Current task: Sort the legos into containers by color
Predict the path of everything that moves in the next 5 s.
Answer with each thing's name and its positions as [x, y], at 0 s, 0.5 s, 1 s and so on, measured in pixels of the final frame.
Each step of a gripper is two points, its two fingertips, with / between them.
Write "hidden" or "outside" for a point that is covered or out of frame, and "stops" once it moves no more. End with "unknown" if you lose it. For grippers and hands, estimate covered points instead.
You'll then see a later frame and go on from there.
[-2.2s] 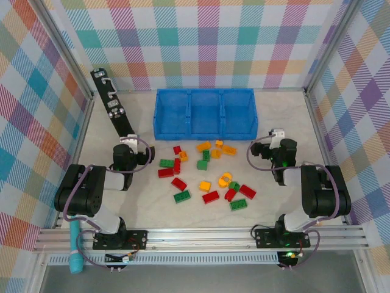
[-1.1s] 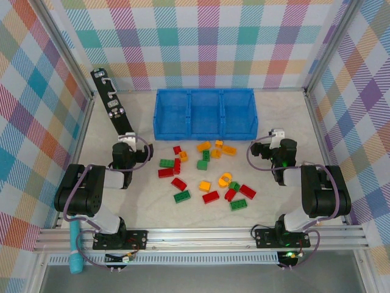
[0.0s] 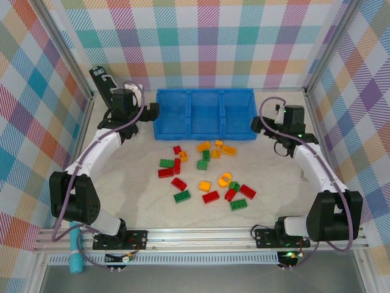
yellow curved brick: [229, 150] [229, 150] [229, 150] [229, 150] [230, 151] [232, 141] [234, 126] [234, 114] hidden hidden [237, 125]
robot's left gripper: [133, 104]/[155, 106] [144, 111]/[165, 115] [142, 110]/[163, 116] [141, 113]/[163, 118] [141, 113]/[163, 119] [142, 113]/[163, 119] [140, 112]/[162, 118] [138, 115]/[160, 120] [139, 114]/[161, 119] [145, 108]/[166, 114] [150, 110]/[170, 115]
robot's right gripper: [254, 123]/[273, 128] [230, 146]/[248, 156] [221, 143]/[239, 151] [222, 149]/[240, 153] [223, 151]/[238, 154] [230, 148]/[243, 149] [228, 119]/[241, 119] [231, 110]/[244, 111] [231, 114]/[247, 115] [226, 150]/[244, 155] [218, 167]/[235, 174]

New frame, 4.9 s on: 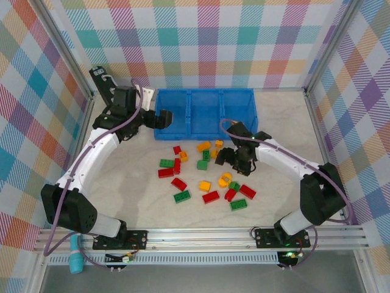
yellow ring brick: [225, 180] [224, 180] [223, 178] [229, 155] [236, 124] [234, 115] [236, 118] stops
long red brick: [247, 192] [247, 192] [247, 192] [247, 192] [247, 192] [247, 192] [247, 192] [247, 192] [247, 192] [248, 192] [244, 170]
robot's right gripper: [220, 164]/[237, 172] [217, 173]/[234, 179] [220, 179]/[229, 181] [224, 149]/[232, 150] [237, 117]/[245, 117] [231, 104]/[244, 104] [244, 131]/[263, 135] [248, 179]/[266, 195] [243, 185]/[260, 201] [239, 185]/[255, 197] [241, 186]/[252, 192]

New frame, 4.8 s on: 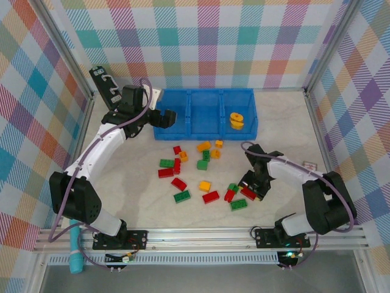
long red brick: [249, 193] [236, 135] hidden hidden hidden [201, 113] stops
robot's left gripper: [154, 109]/[173, 115] [151, 106]/[171, 113] [149, 106]/[169, 115] [149, 109]/[169, 118] [148, 108]/[168, 118] [149, 108]/[169, 118] [148, 107]/[168, 117] [148, 106]/[168, 117] [148, 107]/[168, 117] [147, 107]/[168, 117] [140, 105]/[162, 116]
robot's right gripper: [243, 189]/[254, 197] [230, 133]/[243, 137] [212, 95]/[224, 95] [199, 101]/[211, 98] [198, 108]/[210, 104] [199, 107]/[215, 101] [225, 160]/[245, 155] [229, 199]/[249, 195] [230, 205]/[250, 201] [233, 206]/[246, 204] [218, 134]/[232, 129]

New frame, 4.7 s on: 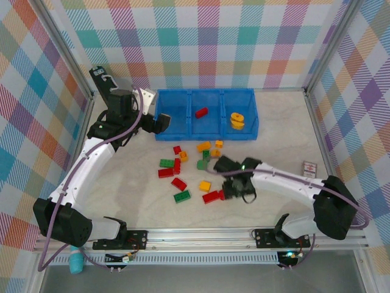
robot's left gripper: [147, 107]/[167, 117] [136, 104]/[159, 115] [133, 103]/[156, 115] [131, 105]/[155, 117] [130, 105]/[154, 117] [130, 104]/[154, 117] [134, 104]/[157, 117] stops
robot's right gripper: [230, 194]/[244, 190] [206, 115]/[218, 109] [176, 104]/[184, 96] [169, 121]/[173, 111] [169, 126]/[173, 111] [177, 120]/[185, 103] [221, 153]/[241, 153] [228, 179]/[245, 188] [224, 183]/[240, 191] [228, 188]/[239, 193] [223, 158]/[231, 161]

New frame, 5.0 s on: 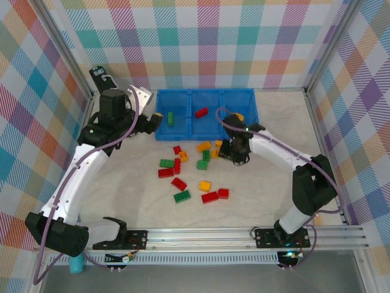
short red brick: [223, 193] [223, 193] [223, 193] [223, 193] [223, 193] [223, 193] [223, 193] [223, 193] [223, 193] [223, 194] [226, 176]
robot's right gripper: [223, 157]/[231, 159] [200, 108]/[207, 107] [172, 108]/[178, 104] [171, 120]/[177, 112] [171, 128]/[176, 119] [171, 130]/[177, 118] [191, 125]/[206, 116] [222, 176]/[241, 180] [215, 184]/[232, 189] [217, 192]/[229, 196] [222, 183]/[230, 186]

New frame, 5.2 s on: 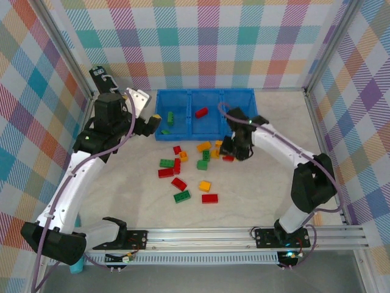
short red brick: [229, 157] hidden hidden hidden [205, 125] hidden [205, 124] stops
long red brick: [210, 198] [210, 198] [210, 198] [210, 198] [210, 198] [210, 198] [210, 198] [210, 198] [210, 198] [212, 198] [221, 173]
robot's left gripper: [134, 102]/[156, 116] [130, 97]/[153, 112] [127, 98]/[151, 113] [127, 99]/[150, 114] [125, 98]/[149, 113] [125, 104]/[149, 119] [125, 113]/[149, 128] [125, 112]/[149, 128] [126, 113]/[150, 126] [129, 112]/[153, 123] [135, 114]/[158, 124]
robot's right gripper: [223, 156]/[232, 158] [213, 116]/[221, 116] [203, 116]/[210, 114] [200, 125]/[207, 120] [200, 124]/[209, 117] [202, 127]/[213, 122] [213, 190]/[214, 176] [214, 204]/[213, 190] [211, 203]/[210, 192] [214, 204]/[213, 197] [217, 173]/[217, 167]

